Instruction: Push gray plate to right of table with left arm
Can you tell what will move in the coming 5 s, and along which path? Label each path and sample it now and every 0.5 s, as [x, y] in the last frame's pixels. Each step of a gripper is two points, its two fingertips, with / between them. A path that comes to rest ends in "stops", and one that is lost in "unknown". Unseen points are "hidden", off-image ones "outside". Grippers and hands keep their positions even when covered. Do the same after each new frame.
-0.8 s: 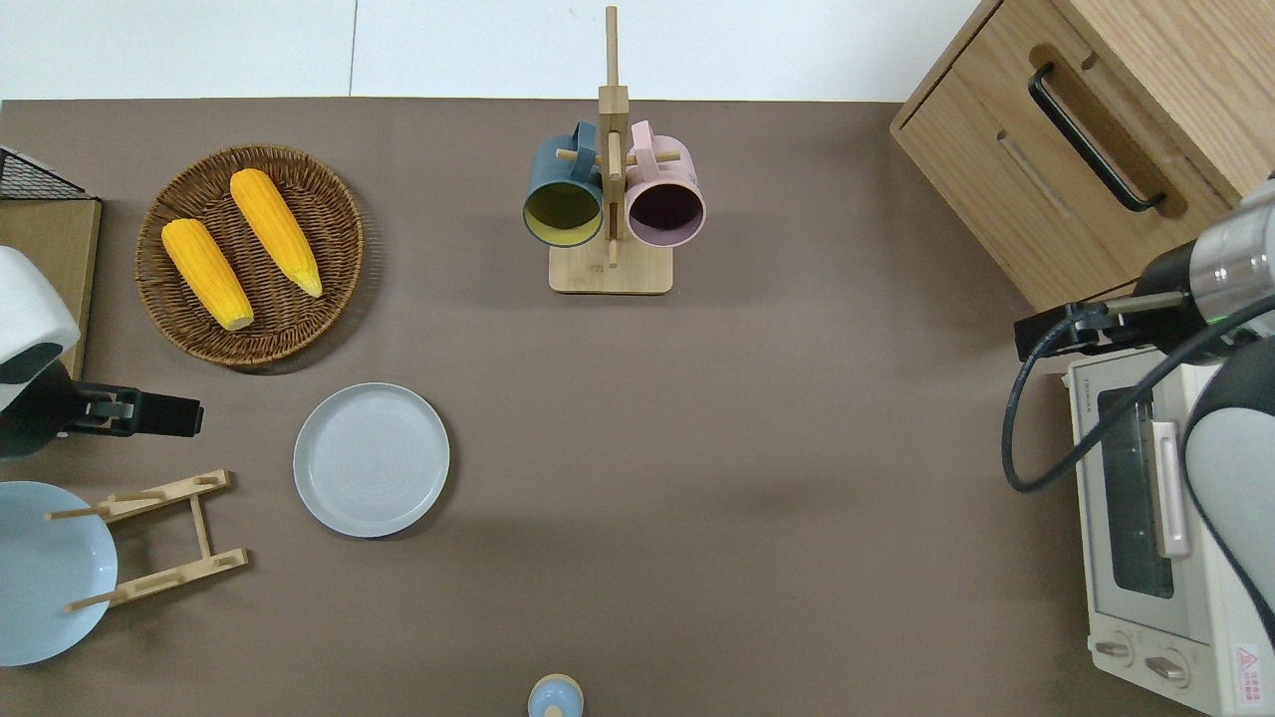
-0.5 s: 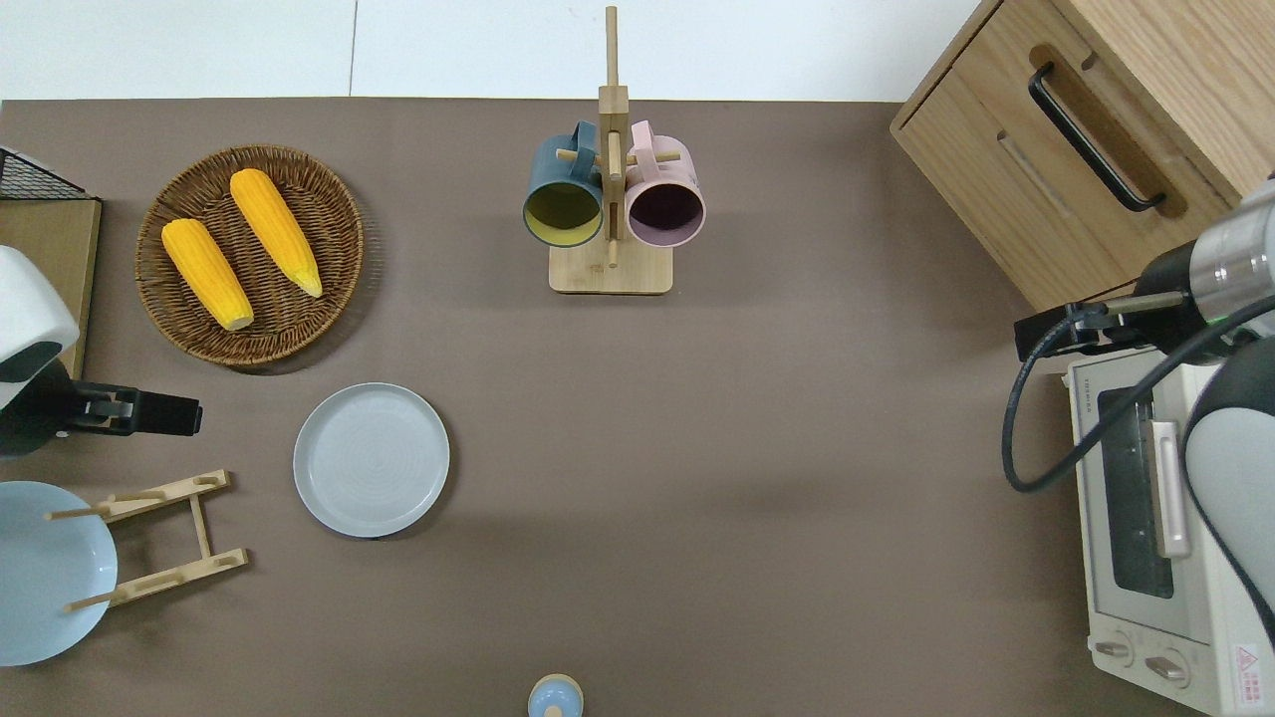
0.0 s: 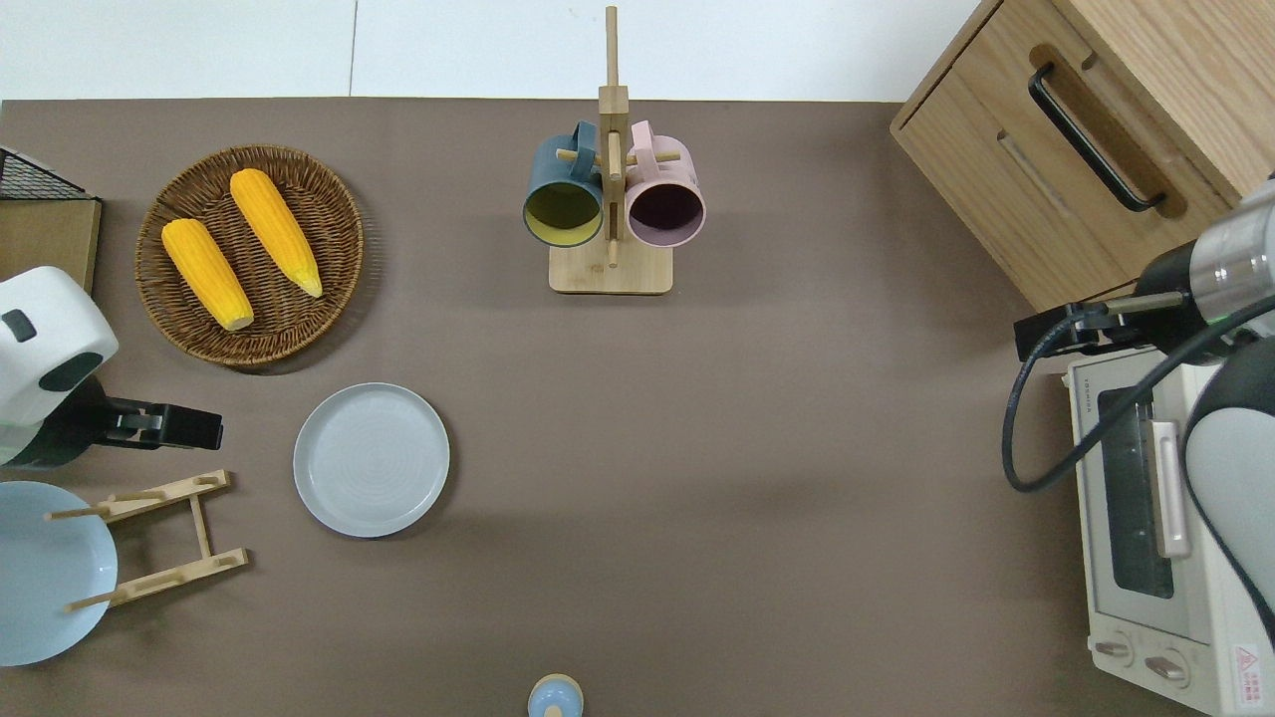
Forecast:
gray plate: [371, 460] [371, 460] [371, 460] [371, 460] [371, 460] [371, 460] [371, 460] [371, 460] [381, 459] [454, 454] [533, 459]
robot's left gripper: [222, 436]/[124, 430] [254, 433]/[162, 430] [277, 436]/[191, 434] [307, 446]/[228, 444] [332, 456]/[261, 454] [336, 460]/[265, 458] [327, 460]/[278, 459] [302, 456]/[300, 456] [310, 456]/[309, 456] [395, 457]/[394, 457] [477, 467]/[476, 467]

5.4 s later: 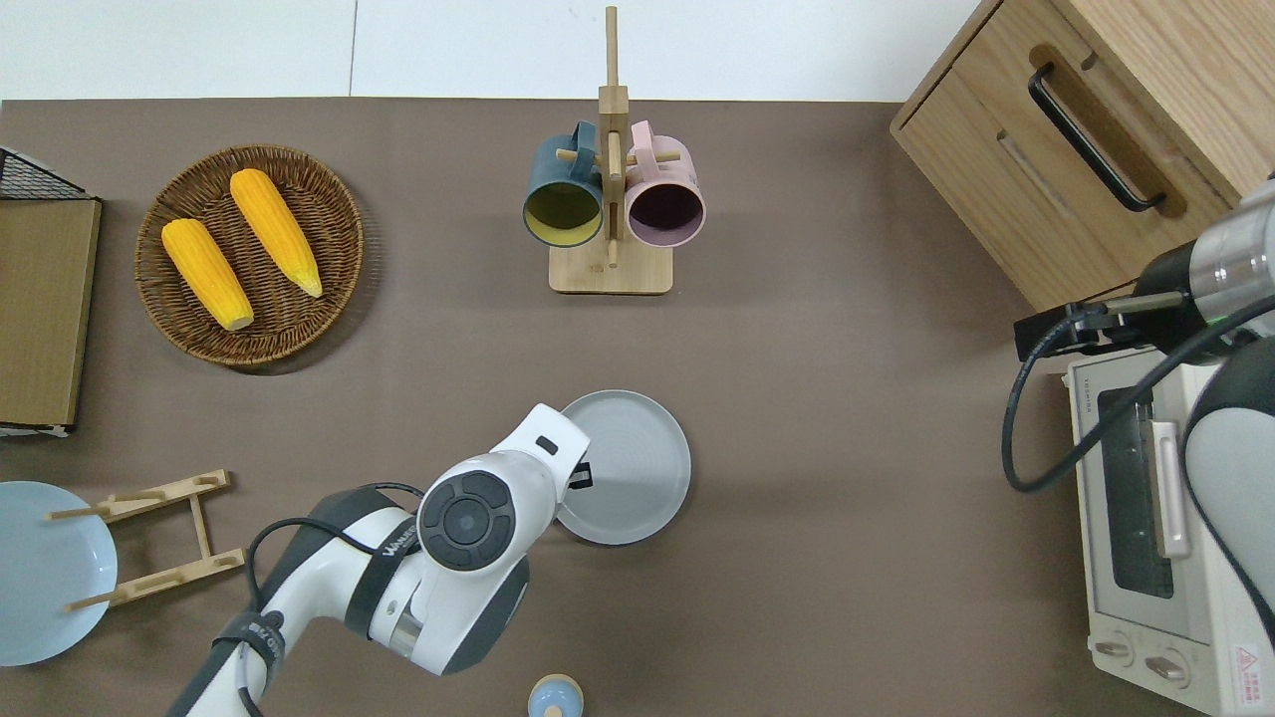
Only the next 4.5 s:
gray plate: [616, 466] [699, 472] [758, 474] [790, 476] stops
robot's left gripper: [540, 475]/[539, 475] [623, 485]/[622, 485] [693, 490]/[693, 490] [723, 492]/[718, 493] [747, 484]/[695, 497] [741, 480]/[675, 497] [682, 456]/[610, 468] [578, 431]/[499, 441] [462, 417]/[378, 423] [323, 412]/[231, 408]

